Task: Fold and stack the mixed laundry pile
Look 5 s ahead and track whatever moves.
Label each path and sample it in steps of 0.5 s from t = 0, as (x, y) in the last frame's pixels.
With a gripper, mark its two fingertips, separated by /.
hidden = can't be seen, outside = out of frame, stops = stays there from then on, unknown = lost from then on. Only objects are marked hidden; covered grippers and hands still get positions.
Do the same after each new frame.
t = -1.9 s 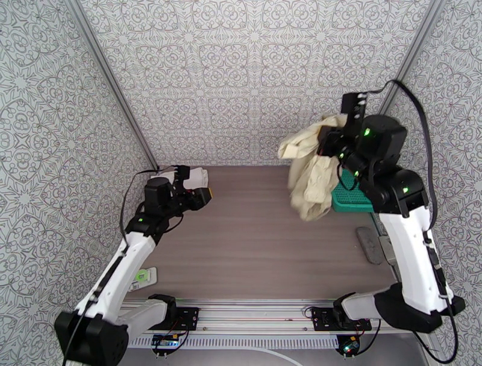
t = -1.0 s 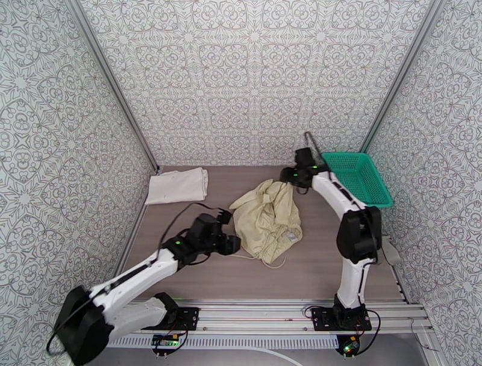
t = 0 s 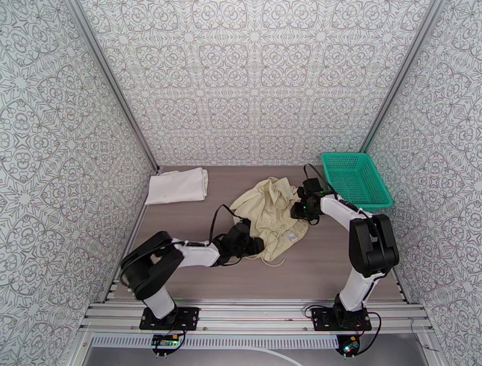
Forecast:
beige drawstring shorts: (270, 217) (264, 214) (262, 205) (265, 169) (258, 174) (251, 203) (253, 204) (260, 211) (264, 216) stops
left gripper: (262, 243)/(262, 246) (246, 211)/(246, 215) (235, 180)/(235, 183) (232, 155)/(232, 158) (226, 189)/(226, 194) (227, 227)/(227, 233) (244, 226)/(244, 230) (269, 226)/(269, 229) (245, 234)/(245, 238) (221, 240)/(221, 244) (218, 234)/(218, 238)
right gripper: (291, 210)/(291, 213) (312, 191)/(312, 195) (315, 167)/(315, 170) (301, 142)/(301, 145) (302, 178)/(303, 183) (292, 217)/(293, 223) (289, 213)/(288, 217) (298, 203)/(297, 206) (298, 223)/(297, 228) (290, 246)/(297, 258) (289, 246)/(293, 255)

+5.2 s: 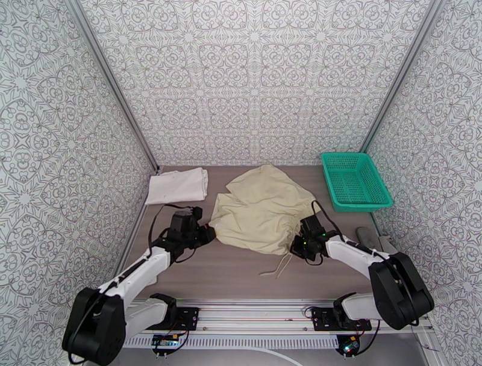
left gripper: (215, 230)/(216, 233) (217, 231)/(217, 235) (217, 234)/(217, 237) (216, 236)/(216, 240) (220, 237)/(220, 240) (230, 233)/(230, 236) (228, 234)/(228, 237) (229, 236)/(229, 239) (232, 239)/(232, 242) (230, 236)/(230, 239) (227, 240)/(227, 243)
right gripper: (291, 244)/(291, 248) (298, 237)/(298, 241) (301, 239)/(301, 243) (304, 240)/(304, 244) (301, 243)/(301, 246) (291, 248)/(290, 251) (303, 250)/(302, 253) (314, 239)/(313, 242) (311, 222)/(310, 225) (297, 233)/(297, 236) (299, 245)/(299, 248)

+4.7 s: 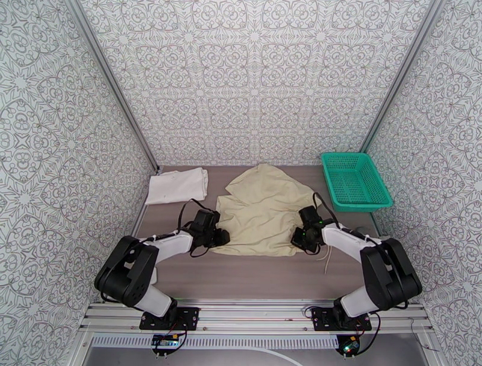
beige drawstring shorts: (264, 213) (270, 223) (271, 225) (271, 225) (271, 225) (271, 225) (271, 225) (271, 225) (271, 225) (270, 225) (264, 225)
left gripper: (230, 235)/(230, 238) (226, 243)/(226, 246) (229, 225)/(229, 229) (232, 209)/(232, 213) (231, 204)/(231, 208) (232, 202)/(232, 204) (232, 202)/(232, 204) (231, 202)/(231, 205) (233, 216)/(233, 219) (234, 230)/(234, 232) (227, 241)/(227, 244)
right gripper: (292, 237)/(291, 240) (304, 250)/(303, 253) (301, 236)/(300, 239) (297, 223)/(296, 226) (297, 223)/(296, 226) (297, 223)/(296, 226) (297, 224)/(296, 227) (296, 222)/(296, 225) (295, 214)/(295, 217) (294, 205)/(294, 208) (284, 200)/(284, 203)

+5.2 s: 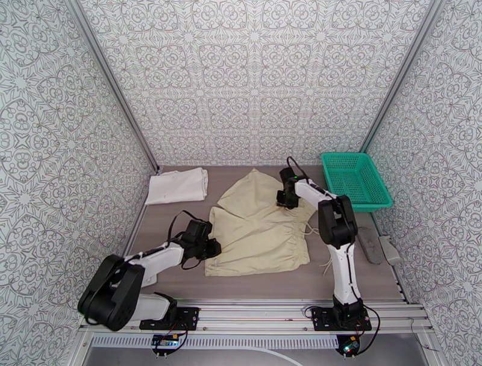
beige drawstring shorts: (259, 226) (252, 226) (252, 226) (252, 226) (252, 226) (255, 224) (263, 221) (265, 211) (264, 203) (267, 200) (270, 200)
left gripper: (221, 246)/(221, 249) (215, 239)/(215, 242) (212, 257)/(209, 265) (211, 267)/(194, 285) (209, 269)/(202, 278) (215, 259)/(215, 262) (217, 229)/(217, 232) (227, 188)/(227, 191) (239, 167)/(239, 170) (247, 165)/(247, 167) (244, 165)/(244, 170)
right gripper: (277, 198)/(277, 201) (274, 198)/(274, 201) (295, 230)/(299, 237) (297, 258)/(311, 272) (294, 250)/(306, 264) (300, 255)/(303, 259) (308, 255)/(310, 258) (313, 234)/(315, 237) (316, 214)/(317, 216) (315, 203)/(317, 206) (316, 198)/(322, 205)

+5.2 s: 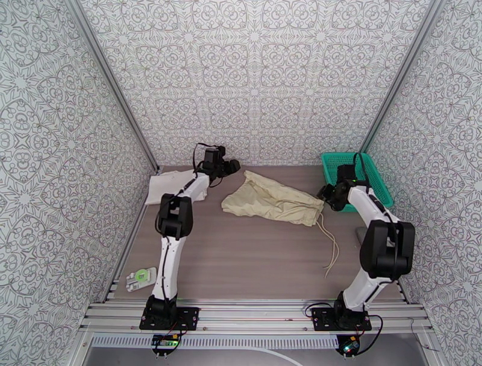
beige drawstring shorts: (271, 200) (271, 200) (272, 199) (272, 199) (265, 206) (258, 214) (255, 218) stops
left gripper: (240, 164)/(240, 171) (241, 176)/(241, 181) (243, 187)/(243, 192) (244, 199)/(244, 202) (232, 211)/(232, 214) (218, 219)/(218, 222) (224, 210)/(224, 213) (239, 197)/(239, 200) (238, 200)/(238, 203) (235, 213)/(235, 217) (225, 221)/(225, 224)
right gripper: (318, 196)/(326, 206) (313, 193)/(318, 201) (307, 191)/(311, 196) (302, 188)/(303, 191) (292, 201)/(293, 204) (282, 217)/(282, 220) (282, 212)/(282, 215) (287, 201)/(287, 204) (287, 204)/(287, 207) (287, 214)/(287, 217) (290, 222)/(290, 225)

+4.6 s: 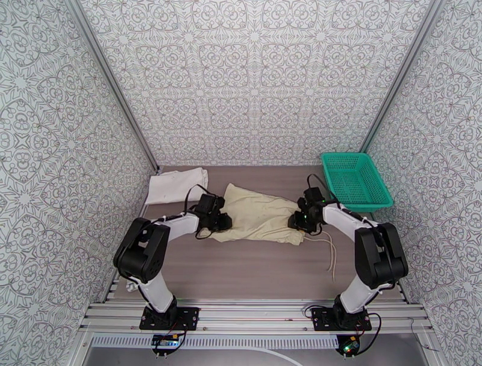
left gripper: (232, 221)/(232, 224) (223, 221)/(223, 224) (250, 208)/(250, 211) (259, 205)/(259, 208) (265, 205)/(265, 208) (265, 210)/(265, 213) (264, 213)/(264, 216) (264, 214)/(264, 217) (264, 214)/(264, 217) (263, 214)/(263, 217) (271, 215)/(270, 218)
right gripper: (288, 221)/(288, 224) (291, 222)/(291, 225) (300, 228)/(318, 246) (299, 226)/(313, 247) (297, 226)/(310, 248) (294, 229)/(307, 247) (293, 230)/(300, 240) (295, 227)/(301, 233) (297, 235)/(305, 243) (300, 243)/(310, 253) (307, 238)/(319, 253)

